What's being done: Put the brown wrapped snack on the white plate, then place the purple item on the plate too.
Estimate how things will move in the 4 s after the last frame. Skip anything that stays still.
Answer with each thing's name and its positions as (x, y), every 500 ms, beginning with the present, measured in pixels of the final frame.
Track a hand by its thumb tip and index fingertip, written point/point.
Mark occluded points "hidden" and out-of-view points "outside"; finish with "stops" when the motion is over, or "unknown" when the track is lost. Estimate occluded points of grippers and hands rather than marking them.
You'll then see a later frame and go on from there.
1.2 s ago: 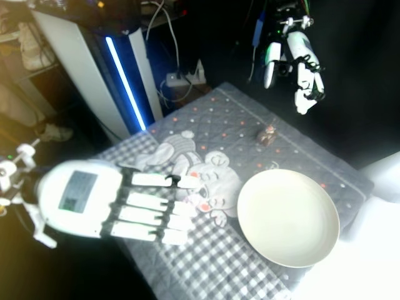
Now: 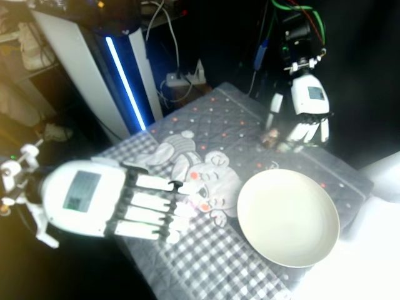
brown wrapped snack: (270, 138) (279, 170) (287, 202) (291, 211) (292, 212) (292, 212) (292, 212) hidden (292, 212)
purple wrapped candy: (191, 202) hidden hidden hidden hidden hidden hidden hidden (263, 223)
left robot hand: (149, 172)/(198, 189) (159, 180)/(201, 191) (169, 188)/(205, 194) (178, 195)/(207, 198) (181, 199)/(202, 202) (208, 197)/(224, 194) (257, 184)/(293, 177) (254, 160)/(332, 150) (229, 135)/(320, 113)
right robot hand: (266, 132)/(281, 149) (269, 148)/(298, 173) (273, 163)/(316, 196) (261, 138)/(301, 170) (251, 123)/(286, 153) (241, 112)/(272, 141) (233, 99)/(262, 124) (237, 82)/(274, 103) (247, 73)/(291, 92)

